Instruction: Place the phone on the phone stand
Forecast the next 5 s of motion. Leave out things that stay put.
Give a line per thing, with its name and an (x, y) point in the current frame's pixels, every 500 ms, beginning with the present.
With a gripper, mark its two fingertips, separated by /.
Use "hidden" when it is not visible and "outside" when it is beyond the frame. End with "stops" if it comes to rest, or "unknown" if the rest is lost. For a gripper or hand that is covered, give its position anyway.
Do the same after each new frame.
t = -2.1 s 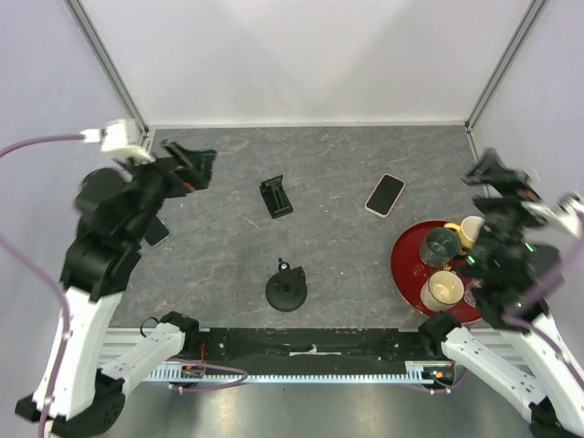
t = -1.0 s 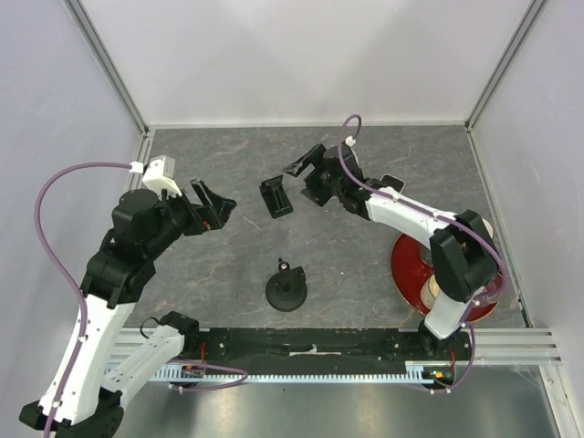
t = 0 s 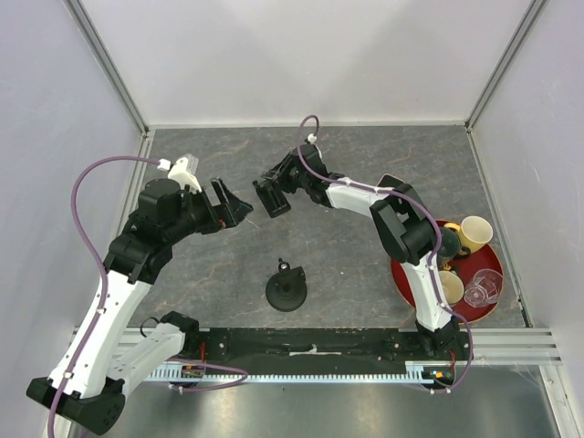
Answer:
black folding phone stand: (272, 197) (286, 199) (290, 204) (293, 200) (293, 200) (293, 200) (291, 200) (272, 191) (258, 194) (242, 215) (241, 224)
robot's left gripper: (226, 213)/(251, 206) (231, 217)/(255, 211) (246, 219)/(268, 214) (249, 199)/(271, 193) (230, 177)/(247, 164) (234, 186)/(246, 172) (231, 181)/(241, 167) (231, 182)/(241, 169) (229, 181)/(239, 169) (222, 188)/(237, 178) (211, 223)/(232, 208)
robot's right gripper: (266, 177)/(270, 181) (273, 193)/(277, 191) (285, 214)/(296, 204) (287, 183)/(308, 173) (297, 185)/(317, 198) (284, 186)/(300, 199) (284, 195)/(291, 198) (274, 187)/(274, 187) (257, 192)/(257, 192) (252, 219)/(252, 219) (266, 227)/(273, 207)

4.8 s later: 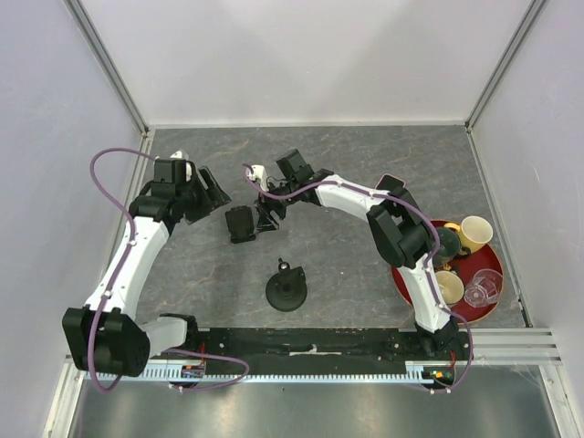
black folding phone stand: (241, 224) (241, 224) (241, 224) (242, 224) (243, 224) (243, 224) (224, 217) (190, 200) (172, 194) (166, 192) (165, 191)
robot's left gripper: (210, 211)/(229, 199) (222, 231)/(247, 215) (224, 233)/(249, 218) (224, 228)/(250, 214) (229, 220)/(254, 207) (228, 220)/(251, 210) (221, 216)/(241, 205) (166, 198)/(177, 180) (159, 200)/(165, 181) (151, 196)/(156, 178) (152, 195)/(158, 176)
robot's right gripper: (256, 232)/(259, 215) (300, 188)/(313, 172) (305, 181)/(318, 164) (305, 180)/(318, 162) (306, 177)/(317, 159) (310, 173)/(321, 156) (311, 171)/(322, 153) stops

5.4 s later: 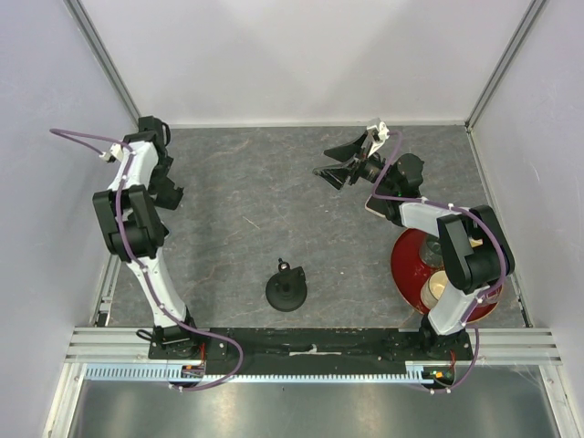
black phone with clear case: (149, 225) (149, 225) (149, 225) (149, 225) (149, 225) (149, 225) (149, 225) (150, 224) (154, 227) (158, 229) (161, 212)
robot's left gripper: (152, 198)/(162, 176) (139, 216)/(161, 197) (156, 224)/(170, 211) (164, 214)/(164, 214) (170, 200)/(170, 200) (156, 218)/(174, 197) (143, 239)/(163, 222) (145, 239)/(165, 221) (148, 238)/(164, 222) (160, 244)/(173, 225) (164, 222)/(175, 202)
robot's right gripper: (315, 170)/(325, 152) (315, 171)/(324, 153) (317, 170)/(326, 152) (318, 169)/(327, 151) (319, 169)/(327, 151) (319, 170)/(327, 152) (321, 170)/(328, 154) (321, 170)/(328, 154) (320, 168)/(329, 153) (258, 178)/(275, 162) (216, 216)/(232, 198)

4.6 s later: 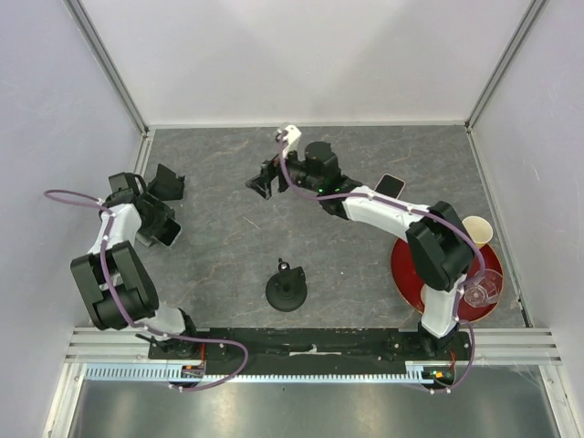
black phone with clear case: (158, 226) (164, 211) (176, 203) (193, 197) (226, 180) (241, 172) (239, 173) (238, 172) (238, 172) (236, 173) (215, 176)
robot's left gripper: (159, 238)/(172, 219) (167, 218)/(179, 198) (182, 216)/(190, 196) (201, 217)/(208, 197) (201, 190)/(212, 175) (204, 167)/(216, 160) (200, 170)/(214, 163) (211, 174)/(220, 169) (216, 169)/(221, 168) (217, 166)/(217, 166) (188, 170)/(188, 170)
robot's right gripper: (248, 184)/(265, 167) (208, 218)/(224, 201) (200, 211)/(214, 200) (207, 210)/(207, 209) (255, 178)/(255, 178) (252, 184)/(252, 184) (253, 185)/(253, 185) (254, 181)/(253, 181) (253, 183)/(253, 183) (252, 186)/(251, 182) (263, 158)/(281, 151)

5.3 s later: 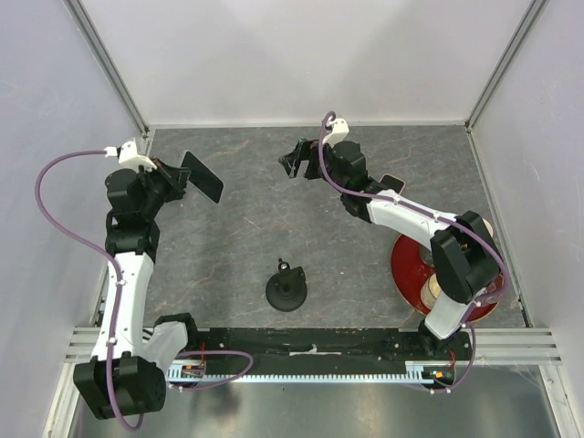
black phone with clear case: (202, 177) (186, 177) (172, 169) (170, 167) (168, 170) (166, 172) stops
robot's left gripper: (186, 169)/(186, 169) (173, 169)/(173, 169) (160, 161)/(160, 161) (159, 155)/(159, 155) (159, 161)/(159, 161) (156, 164)/(156, 164) (140, 173)/(157, 168) (131, 182)/(152, 168) (135, 191)/(154, 170) (232, 173)/(256, 170) (252, 179)/(272, 182)
robot's right gripper: (282, 158)/(306, 155) (307, 154)/(333, 152) (314, 154)/(340, 151) (316, 151)/(341, 148) (319, 150)/(343, 147) (321, 147)/(345, 145) (320, 148)/(344, 146) (320, 148)/(343, 146) (326, 150)/(351, 147) (334, 163)/(360, 160) (328, 198)/(354, 190)

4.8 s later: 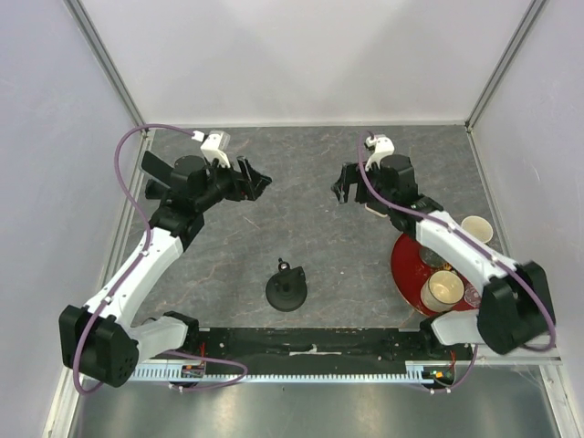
black round-base phone stand: (287, 287) (287, 287) (287, 287) (286, 287) (291, 272) (307, 233) (299, 228) stops
robot's left gripper: (249, 176)/(269, 178) (256, 181)/(275, 185) stops
robot's right gripper: (334, 187)/(360, 182) (296, 267)/(314, 244) (290, 295)/(308, 271) (293, 280)/(308, 265) (302, 264)/(302, 264) (320, 220)/(320, 220) (305, 215)/(318, 211) (328, 184)/(361, 185) (368, 167)/(393, 181) (380, 183)/(402, 198) (376, 185)/(398, 200)

